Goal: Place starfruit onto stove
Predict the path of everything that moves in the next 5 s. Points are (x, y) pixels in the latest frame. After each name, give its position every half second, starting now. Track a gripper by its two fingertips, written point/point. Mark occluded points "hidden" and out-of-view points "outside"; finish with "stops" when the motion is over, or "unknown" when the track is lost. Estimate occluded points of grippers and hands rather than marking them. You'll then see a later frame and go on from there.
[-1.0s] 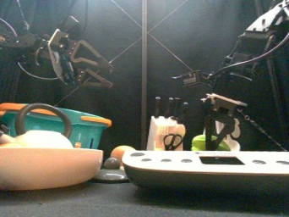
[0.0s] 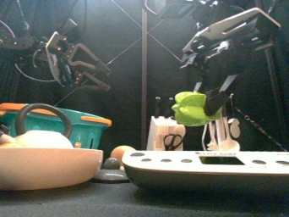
green starfruit: (196, 109) (194, 108) (194, 124) (194, 131) (199, 134) stops
right gripper: (192, 111)/(209, 115) (185, 111)/(213, 112) (177, 125)/(216, 123) (174, 133)/(218, 133) (172, 131)/(223, 127) (185, 119)/(221, 115) (214, 109)/(224, 107) (217, 113)/(222, 113) (224, 137)/(230, 138) (223, 145)/(228, 147) (220, 147)/(225, 149)

